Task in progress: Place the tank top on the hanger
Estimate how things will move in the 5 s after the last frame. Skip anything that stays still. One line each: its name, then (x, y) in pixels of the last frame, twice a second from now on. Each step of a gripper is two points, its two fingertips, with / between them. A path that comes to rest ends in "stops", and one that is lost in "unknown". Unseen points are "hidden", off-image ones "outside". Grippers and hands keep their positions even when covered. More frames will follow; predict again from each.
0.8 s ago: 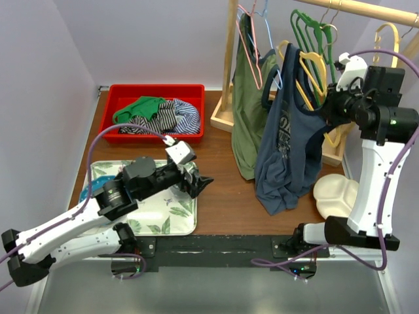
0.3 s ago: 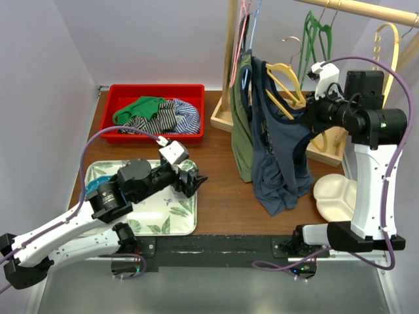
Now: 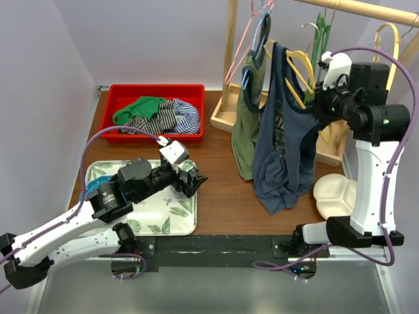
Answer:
navy blue tank top: (285, 136) (285, 130) (283, 126) (283, 125) (279, 123) (276, 122) (276, 130) (277, 127) (277, 112) (274, 106) (273, 107)
yellow hanger with metal hook: (299, 82) (306, 77) (304, 74) (307, 71) (297, 70) (295, 74) (296, 91) (296, 81) (297, 56) (282, 43) (277, 41)
olive green tank top: (249, 110) (248, 106) (247, 105) (247, 103) (246, 103) (245, 103) (245, 103) (245, 103) (246, 102) stops
green plastic hanger: (316, 51) (311, 51) (312, 51) (309, 49) (305, 49) (307, 52) (308, 49) (307, 50) (309, 51) (317, 52) (316, 52)
robot's right gripper: (313, 110)/(314, 109) (316, 103)/(318, 103) (306, 103)/(307, 103) (310, 100)/(311, 100) (301, 101)/(302, 101) (296, 103)/(297, 103) (300, 128)/(301, 128) (298, 111)/(299, 111) (301, 86)/(302, 86) (284, 66)/(285, 66) (275, 63)/(281, 62)

